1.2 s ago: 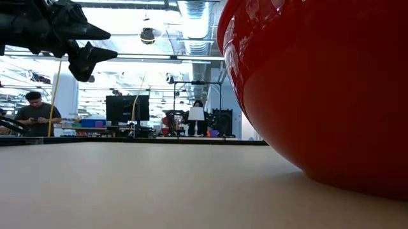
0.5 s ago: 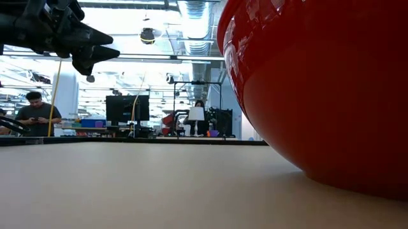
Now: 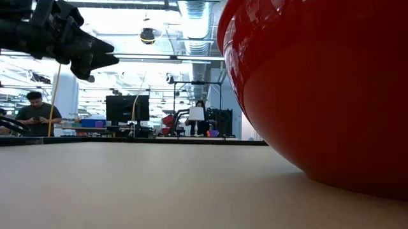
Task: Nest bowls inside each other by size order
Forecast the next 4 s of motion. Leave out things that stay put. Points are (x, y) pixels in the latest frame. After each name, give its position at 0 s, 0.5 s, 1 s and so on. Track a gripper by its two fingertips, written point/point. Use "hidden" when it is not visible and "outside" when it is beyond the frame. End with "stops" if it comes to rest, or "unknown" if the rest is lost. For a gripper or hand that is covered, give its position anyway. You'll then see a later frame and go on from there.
robot's left gripper: (118, 61)/(115, 50) (117, 72)/(115, 61) (110, 94)/(110, 83) (109, 98)/(108, 87) (106, 103)/(106, 93) stops
robot's right gripper: (311, 48)/(311, 48) (337, 68)/(337, 68) (344, 60)/(344, 60) (336, 68)/(335, 68) stops

